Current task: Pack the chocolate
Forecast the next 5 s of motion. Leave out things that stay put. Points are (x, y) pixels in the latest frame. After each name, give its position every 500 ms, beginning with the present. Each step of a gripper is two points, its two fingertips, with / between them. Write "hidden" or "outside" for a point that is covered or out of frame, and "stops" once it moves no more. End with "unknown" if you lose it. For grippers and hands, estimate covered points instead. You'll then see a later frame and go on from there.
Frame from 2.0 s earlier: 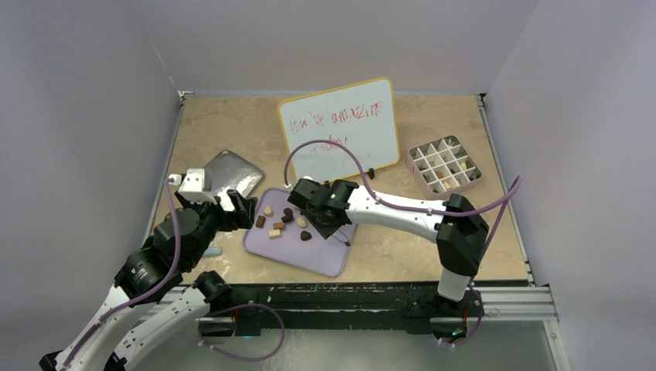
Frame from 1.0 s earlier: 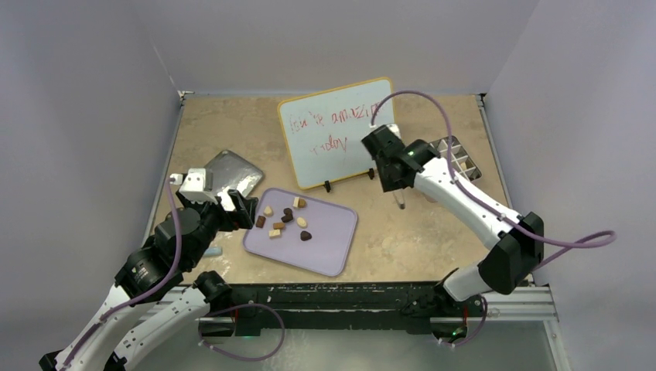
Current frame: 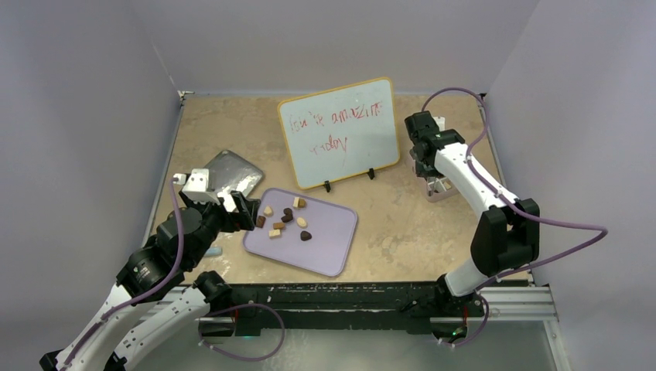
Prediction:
black-tipped metal tongs: (423, 169) (422, 170) (421, 171) (397, 177) (350, 206) (326, 242) (325, 245) (325, 246) (326, 246) (327, 244) (348, 223)
robot's right gripper: (430, 175)/(437, 175) (429, 176)/(437, 176) (426, 175)/(434, 175) (393, 181)/(401, 179) (345, 213)/(352, 209) (328, 248)/(333, 240) (328, 251)/(334, 241) (328, 252)/(333, 243) (329, 250)/(333, 243) (330, 249)/(334, 242) (336, 247)/(340, 241)

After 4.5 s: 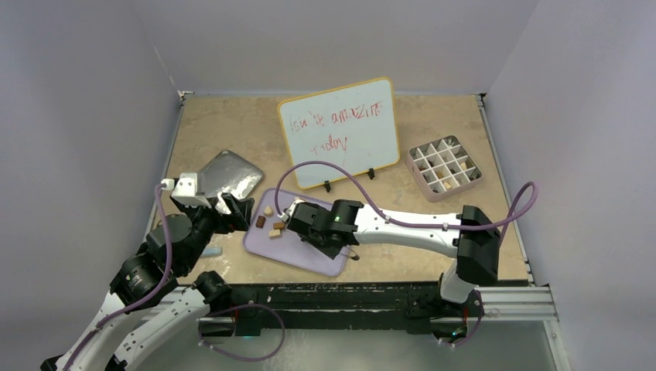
black-tipped metal tongs: (327, 244) (350, 222) (373, 199) (398, 185) (423, 171) (439, 162) (433, 166) (423, 171) (374, 197) (334, 221) (308, 235)
robot's right gripper: (331, 249)/(335, 242) (337, 247)/(341, 241) (374, 207)/(380, 203) (426, 173)/(434, 172) (442, 165)/(449, 165) (442, 172)/(449, 172) (442, 171)/(452, 172) (427, 171)/(436, 172) (375, 203)/(383, 199) (338, 229)/(346, 222) (308, 241)/(315, 233)

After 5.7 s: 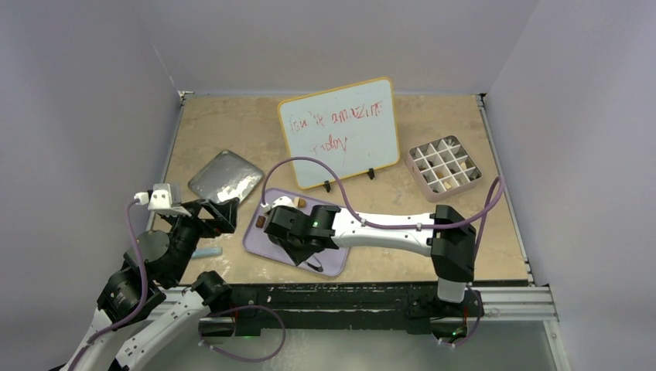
black-tipped metal tongs: (294, 250) (294, 251) (293, 251) (325, 226) (366, 194) (415, 166) (430, 164) (444, 163) (452, 161) (448, 159) (398, 162)
robot's right gripper: (296, 257)/(305, 250) (289, 255)/(298, 248) (296, 254)/(303, 248) (308, 250)/(314, 245) (352, 205)/(359, 202) (423, 168)/(430, 168) (445, 164)/(452, 166) (450, 163)/(457, 165) (449, 166)/(459, 168) (451, 163)/(461, 166) (399, 165)/(410, 164)

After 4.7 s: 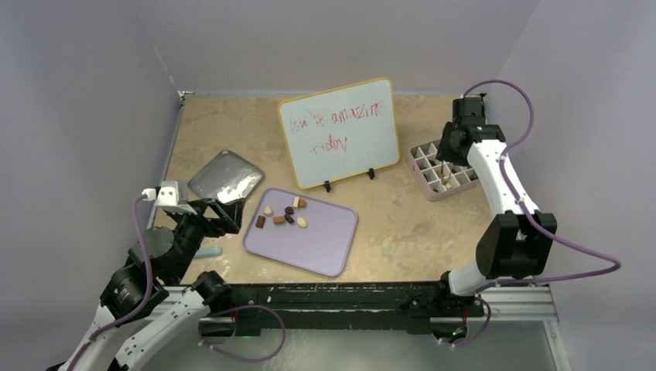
black-tipped metal tongs: (445, 158) (369, 181) (327, 216) (312, 231) (311, 232) (311, 232) (325, 225) (362, 207) (410, 181) (422, 172) (422, 170)
robot's right gripper: (442, 159)/(452, 161) (366, 183)/(376, 179) (323, 226)/(331, 219) (316, 236)/(323, 228) (313, 239)/(320, 231) (312, 238)/(317, 233) (317, 236)/(322, 231) (359, 213)/(365, 209) (409, 184)/(416, 183) (421, 179)/(428, 179) (421, 178)/(428, 178)

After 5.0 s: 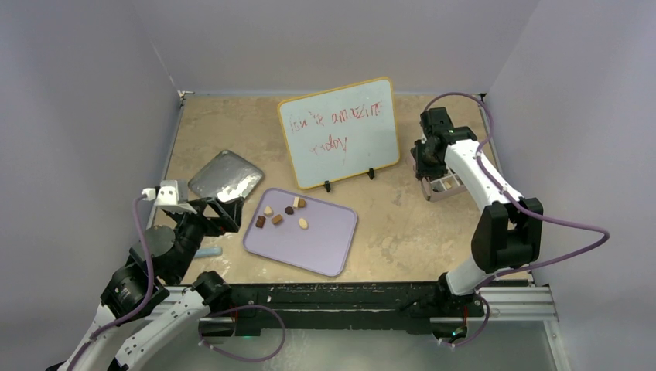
black-tipped metal tongs: (422, 170) (422, 167) (409, 169) (373, 186) (331, 210) (311, 222) (304, 225) (297, 228) (298, 230) (300, 230) (347, 208)
robot's right gripper: (421, 178)/(427, 178) (420, 175)/(429, 175) (415, 170)/(423, 170) (370, 193)/(377, 190) (326, 221)/(333, 216) (306, 230)/(313, 223) (304, 236)/(311, 228) (300, 237)/(308, 228) (302, 235)/(307, 230) (303, 234)/(307, 229) (319, 225)/(323, 221)

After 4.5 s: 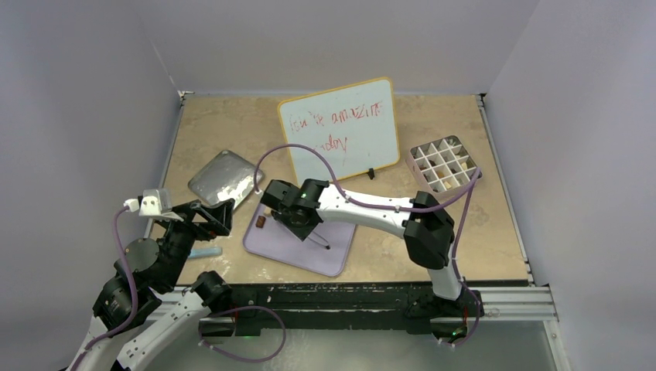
black-tipped metal tongs: (300, 230) (347, 208) (394, 187) (424, 173) (425, 170) (427, 166) (428, 162) (411, 166) (364, 188) (326, 216) (310, 225)
robot's left gripper: (200, 199)/(232, 198) (201, 198)/(233, 198) (216, 197)/(250, 197) (219, 197)/(253, 198) (218, 197)/(252, 199) (218, 197)/(251, 199) (217, 197)/(251, 199) (217, 197)/(250, 199) (213, 198)/(246, 199) (210, 198)/(242, 199) (203, 199)/(235, 200)
robot's right gripper: (303, 234)/(307, 229) (318, 226)/(323, 221) (390, 186)/(396, 184) (432, 176)/(438, 176) (429, 176)/(434, 176) (427, 173)/(435, 173) (429, 171)/(438, 171) (413, 169)/(422, 169) (362, 195)/(370, 191) (328, 223)/(334, 218) (311, 230)/(318, 224)

